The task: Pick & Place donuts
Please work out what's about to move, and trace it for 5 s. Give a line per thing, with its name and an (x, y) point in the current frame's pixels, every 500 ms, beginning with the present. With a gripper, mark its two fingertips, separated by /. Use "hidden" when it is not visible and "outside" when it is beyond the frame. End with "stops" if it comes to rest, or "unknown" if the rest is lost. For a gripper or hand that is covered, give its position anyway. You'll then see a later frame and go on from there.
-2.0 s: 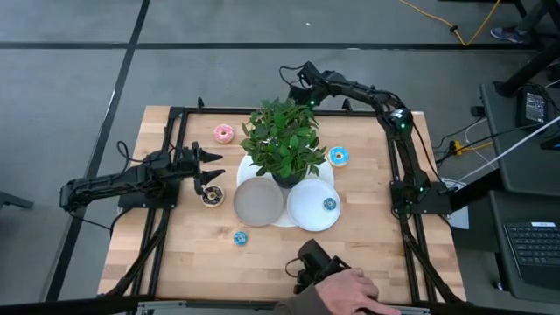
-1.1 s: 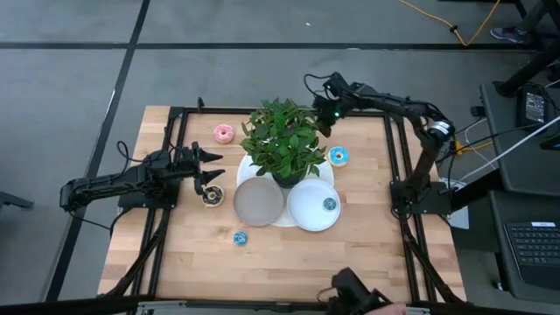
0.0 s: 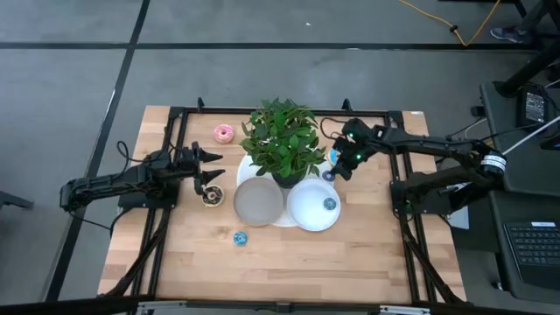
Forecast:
small purple donut: (328, 176) (327, 182) (324, 187) (323, 189) (322, 192) (320, 194) stops
robot's right gripper: (330, 173)/(330, 173) (329, 180)/(329, 180) (326, 184)/(326, 184) (325, 190)/(325, 190) (325, 189)/(325, 188) (323, 193)/(323, 192) (322, 194)/(323, 192) (318, 192)/(321, 188) (319, 173)/(323, 169) (319, 153)/(321, 147) (314, 148)/(316, 143)

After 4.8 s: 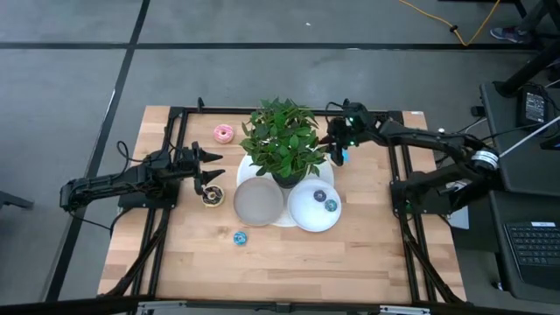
small purple donut: hidden hidden hidden hidden hidden hidden hidden hidden hidden (335, 162) (342, 185)
robot's right gripper: (317, 150)/(319, 144) (308, 146)/(311, 143) (305, 152)/(308, 149) (305, 156)/(308, 153) (306, 160)/(309, 156) (307, 159)/(308, 158) (312, 152)/(313, 151) (319, 136)/(319, 136) (322, 134)/(322, 134) (333, 154)/(333, 154) (346, 185)/(346, 185)

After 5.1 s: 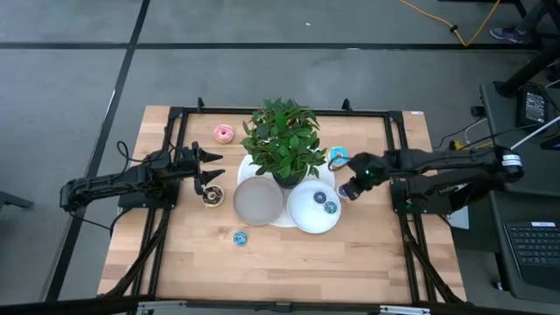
small purple donut: (344, 191) (342, 206) (333, 214) (323, 219) (319, 220) stops
robot's right gripper: (347, 189)/(347, 189) (344, 204)/(345, 204) (334, 216)/(334, 215) (325, 217)/(325, 217) (322, 218)/(322, 217) (320, 220)/(320, 220) (319, 220)/(320, 218) (319, 221)/(322, 218) (319, 215)/(322, 211) (319, 197)/(323, 191) (326, 172)/(333, 168)

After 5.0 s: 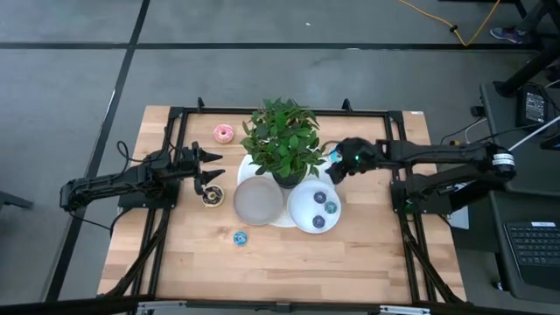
robot's right gripper: (326, 172)/(333, 168) (334, 153)/(342, 151) (336, 148)/(344, 148) (334, 133)/(347, 134) (343, 118)/(356, 118) (350, 133)/(362, 128) (347, 144)/(360, 141) (345, 151)/(358, 150) (341, 154)/(353, 154) (341, 159)/(351, 158) (344, 158)/(349, 158)

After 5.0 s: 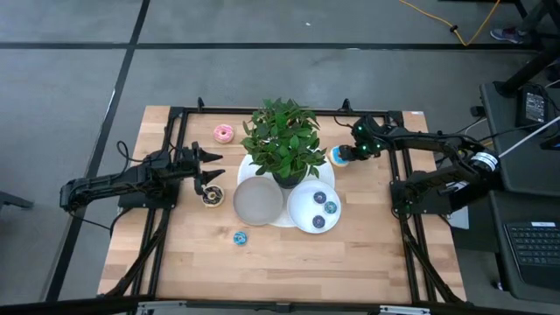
large blue frosted donut: (339, 156) (339, 152) (343, 145) (354, 153) (361, 169) (358, 182) (350, 195) (336, 214) (319, 231) (296, 239) (280, 243)
robot's right gripper: (344, 158)/(349, 158) (345, 154)/(346, 154) (350, 147)/(352, 147) (361, 154)/(363, 154) (368, 171)/(369, 170) (365, 183)/(365, 182) (358, 195)/(359, 195) (343, 215)/(343, 214) (327, 232)/(328, 232) (304, 240)/(305, 240) (284, 245)/(285, 244)

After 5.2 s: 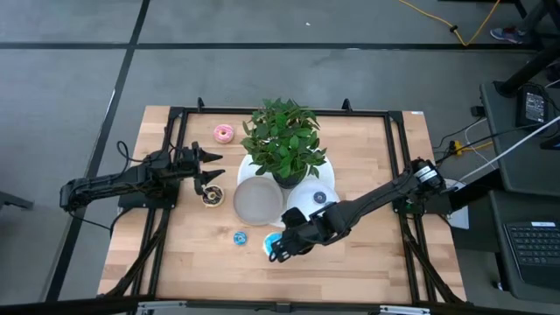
robot's left gripper: (223, 158)/(225, 170) (223, 158)/(225, 170) (224, 159)/(225, 171) (224, 173)/(220, 181) (212, 177)/(207, 185) (205, 179)/(197, 189) (208, 172)/(203, 181) (217, 204)/(215, 213) (221, 235)/(220, 245) (236, 241)/(236, 253) (249, 244)/(250, 255)

